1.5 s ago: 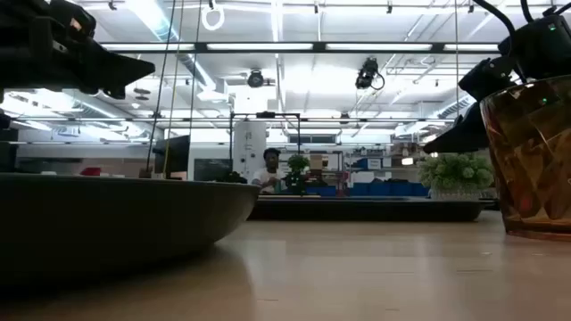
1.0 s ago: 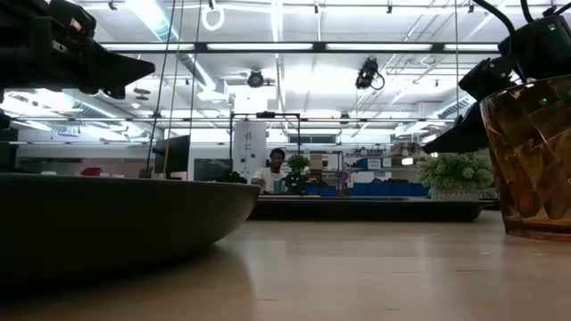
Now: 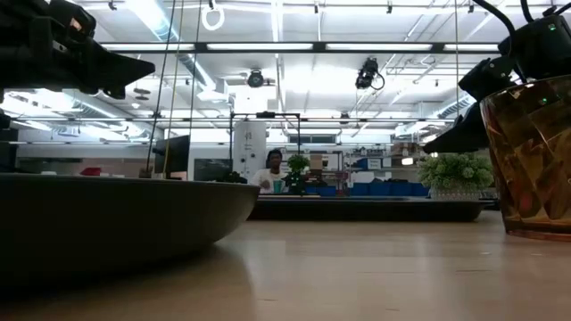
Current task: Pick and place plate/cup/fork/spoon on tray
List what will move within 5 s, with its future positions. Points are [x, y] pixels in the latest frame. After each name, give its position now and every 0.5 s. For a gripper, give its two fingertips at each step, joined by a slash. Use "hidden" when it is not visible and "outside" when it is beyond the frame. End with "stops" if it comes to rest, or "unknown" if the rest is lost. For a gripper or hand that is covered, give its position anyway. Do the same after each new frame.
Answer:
robot's left gripper: [154, 68]/[154, 68] [154, 68]/[154, 68] [154, 68]/[154, 68] [154, 68]/[154, 68] [154, 68]/[154, 68] [154, 68]/[154, 68] [154, 67]/[154, 67] [156, 58]/[156, 58] [163, 58]/[163, 58] [173, 68]/[168, 60] [206, 73]/[198, 57]
robot's right gripper: [424, 150]/[422, 151] [424, 149]/[422, 151] [424, 149]/[422, 151] [423, 149]/[421, 151] [414, 134]/[416, 135] [414, 134]/[414, 129] [411, 117]/[411, 123] [412, 83]/[408, 88] [418, 48]/[412, 59] [424, 18]/[418, 31] [416, 51]/[411, 64]

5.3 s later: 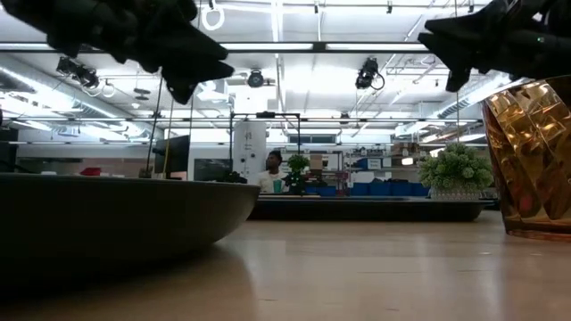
robot's left gripper: [235, 73]/[231, 57] [271, 94]/[271, 80] [286, 96]/[290, 81] [297, 89]/[304, 73] [299, 88]/[306, 72] [324, 80]/[333, 63] [376, 81]/[392, 65] [425, 64]/[447, 44] [457, 79]/[481, 56] [476, 104]/[504, 88] [464, 122]/[496, 106]
robot's right gripper: [421, 28]/[415, 39] [410, 63]/[408, 71] [415, 66]/[413, 73] [420, 70]/[418, 76] [420, 67]/[419, 73] [421, 68]/[419, 75] [428, 61]/[427, 66] [433, 79]/[434, 84] [441, 80]/[441, 85] stops

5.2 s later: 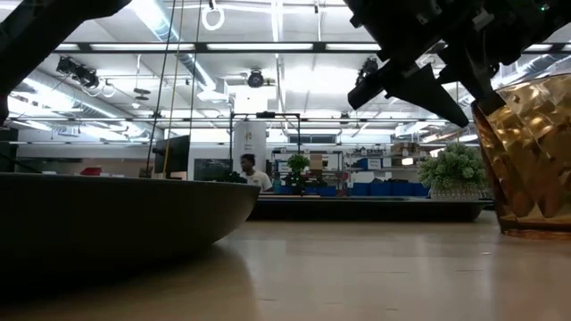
amber faceted cup: [542, 157] [535, 147] [487, 92] [397, 123] [362, 158] [360, 174] [360, 176] [360, 177] [365, 177] [370, 177] [374, 177]
robot's left gripper: [466, 122]/[491, 109] [469, 123]/[471, 122] [432, 80]/[432, 80] [367, 113]/[367, 113] [344, 154]/[345, 154] [346, 156]/[347, 156] [336, 135]/[346, 132] [328, 172]/[335, 171] [347, 173]/[354, 173] [355, 168]/[361, 168] [359, 166]/[364, 165]
robot's right gripper: [441, 79]/[439, 84] [440, 78]/[439, 83] [440, 65]/[439, 71] [439, 55]/[439, 59] [433, 64]/[435, 67] [433, 65]/[435, 68] [434, 65]/[435, 68] [434, 64]/[435, 68] stops

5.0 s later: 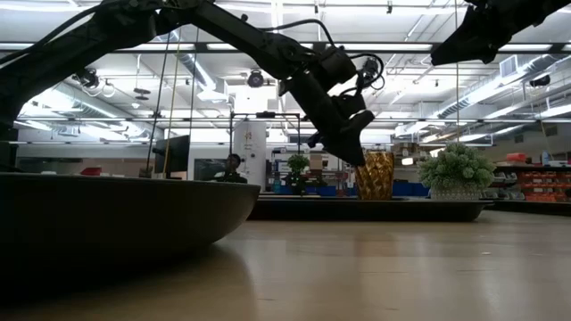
robot's left gripper: [359, 166]/[364, 165] [333, 156]/[337, 156] [328, 151]/[329, 151] [306, 154]/[306, 154] [283, 151]/[283, 151] [178, 130]/[178, 130] [89, 122]/[89, 122] [41, 137]/[45, 131] [62, 164]/[64, 161] [65, 199]/[64, 195] [59, 201]/[59, 199]
robot's right gripper: [432, 60]/[433, 65] [428, 48]/[430, 53] [419, 27]/[421, 31] [397, 33]/[400, 39] [407, 22]/[408, 30] [412, 14]/[411, 23] [411, 14]/[410, 23] [407, 19]/[407, 28] [402, 20]/[401, 29] [401, 16]/[400, 25] [400, 11]/[399, 21]

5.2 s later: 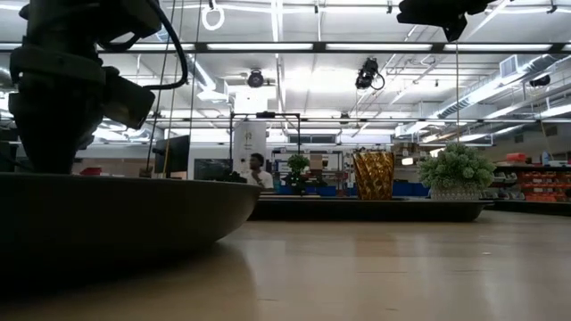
dark round plate: [78, 222] [212, 189] [347, 157] [348, 181] [350, 191] [354, 194] stops
robot's left gripper: [56, 199]/[56, 199] [198, 123]/[199, 123] [286, 157]/[287, 157] [293, 177]/[293, 177] [295, 184]/[302, 181] [273, 154]/[279, 153] [228, 151]/[229, 152] [164, 128]/[167, 126] [81, 162]/[90, 158] [83, 206]/[93, 206] [81, 227]/[89, 229]
robot's right gripper: [400, 11]/[399, 21] [400, 10]/[398, 20] [398, 8]/[396, 18] [397, 4]/[396, 14] outside/[395, 9] [398, 4]/[397, 15] [400, 11]/[399, 22] stops

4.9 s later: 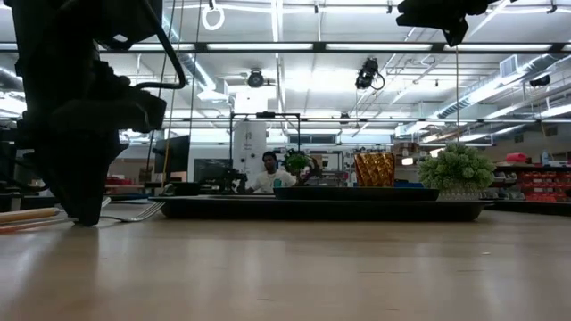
fork with orange handle: [68, 220] [70, 220] [72, 186] [161, 165] [226, 187] [237, 201] stops
robot's left gripper: [81, 225]/[90, 227] [82, 229]/[82, 229] [94, 184]/[94, 183] [209, 155]/[210, 155] [231, 181]/[232, 181] [244, 212]/[246, 211] [232, 204]/[249, 201] [207, 165]/[225, 165] [153, 151]/[164, 154] [69, 167]/[77, 167] [40, 169]/[63, 166]
robot's right gripper: [399, 13]/[398, 24] [399, 13]/[398, 24] [400, 12]/[398, 23] [397, 3]/[395, 14] [399, 3]/[396, 14] outside/[399, 7] outside/[400, 5] outside/[396, 10] [394, 1]/[393, 12] stops

